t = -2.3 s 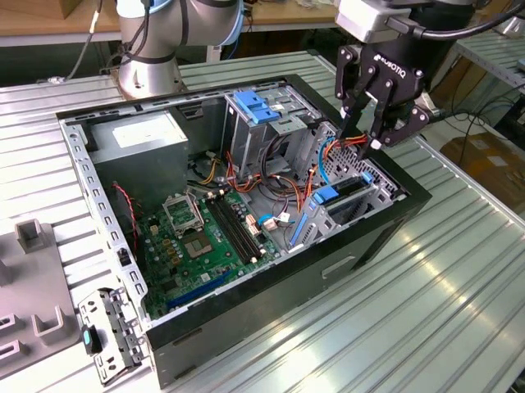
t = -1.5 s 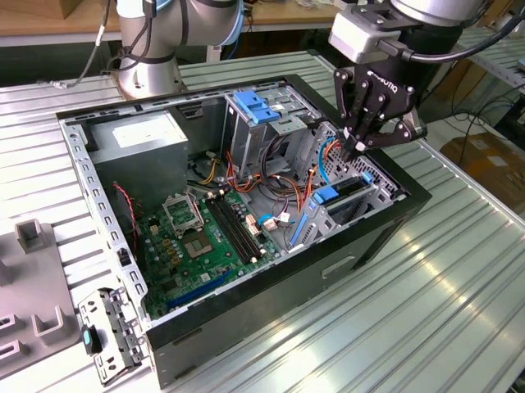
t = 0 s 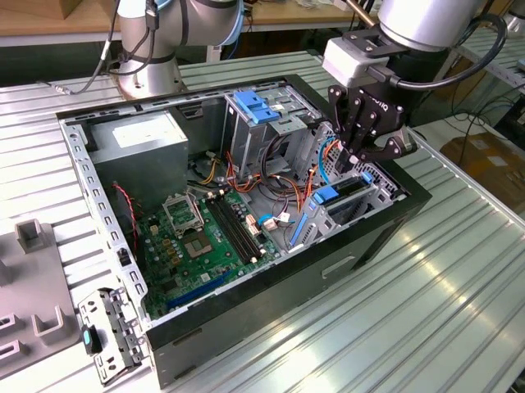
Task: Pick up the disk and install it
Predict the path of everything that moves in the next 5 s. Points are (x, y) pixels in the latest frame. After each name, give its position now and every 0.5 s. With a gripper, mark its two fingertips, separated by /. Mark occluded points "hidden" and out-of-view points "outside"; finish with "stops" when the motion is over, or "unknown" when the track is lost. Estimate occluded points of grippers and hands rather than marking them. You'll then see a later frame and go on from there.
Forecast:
black power connector with colored wires: (345, 162) (345, 162) (345, 162) (352, 152) (360, 142) (361, 141) (362, 141) stops
gripper: (345, 167)/(345, 167) (345, 167)/(345, 168) (345, 167)/(345, 168) (352, 164)/(353, 165) (362, 161)/(362, 161) (365, 156)/(366, 157) (365, 150)/(365, 150) (366, 144)/(366, 144) (368, 137)/(369, 137) stops

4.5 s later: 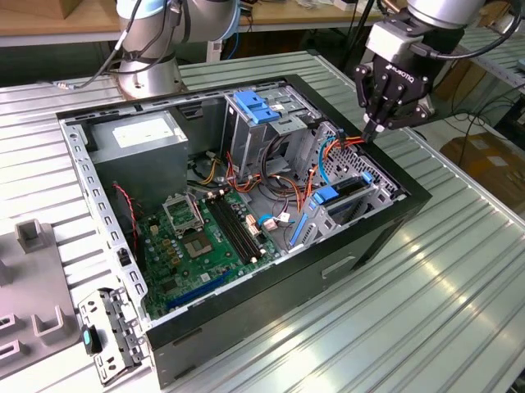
gripper: (369, 137)/(369, 137) (368, 136)/(369, 137) (368, 136)/(369, 137) (368, 136)/(368, 136) (368, 136)/(368, 136) (369, 135)/(369, 135) (369, 134)/(369, 134) (370, 132)/(371, 133) (370, 131)/(374, 133) (370, 130)/(379, 133) (370, 130)/(379, 133)

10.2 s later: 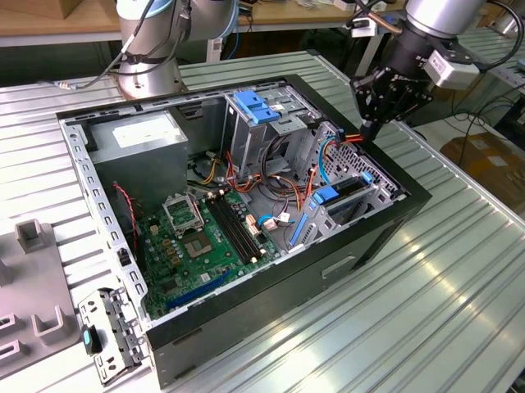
black power connector with colored wires: (366, 138) (364, 138) (363, 138) (362, 138) (362, 138) (361, 139) (360, 139) (359, 139) (358, 140) stops

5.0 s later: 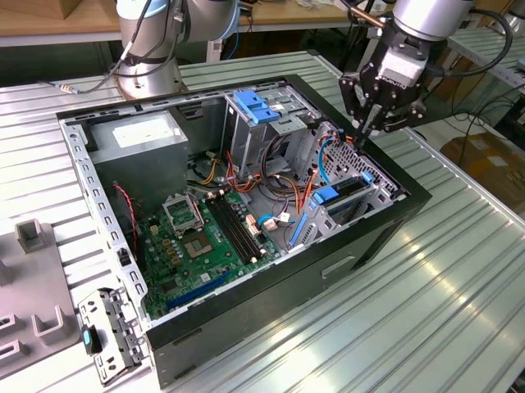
black power connector with colored wires: (356, 142) (355, 143) (355, 143) (355, 143) (351, 145) (349, 146) (350, 146) (353, 148) (354, 150) stops
gripper: (358, 139)/(361, 141) (358, 140)/(361, 142) (358, 140)/(361, 142) (358, 140)/(361, 142) (354, 141)/(358, 143) (353, 142)/(356, 144) (353, 142)/(356, 144) (356, 145)/(360, 148) (358, 149)/(362, 152) stops

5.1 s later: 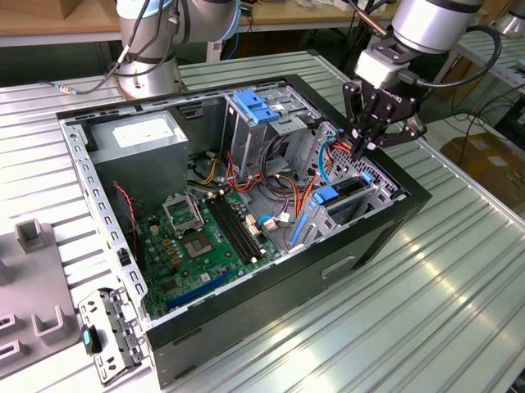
black power connector with colored wires: (354, 153) (354, 153) (353, 154) (352, 157) (352, 159) (351, 162) (350, 164) (350, 168) (349, 170) stops
gripper: (358, 151)/(361, 153) (358, 151)/(361, 153) (357, 151)/(360, 154) (357, 153)/(360, 155) (355, 156)/(359, 158) (354, 157)/(357, 160) (357, 163)/(360, 165) (356, 168)/(359, 171) (355, 170)/(358, 173) stops

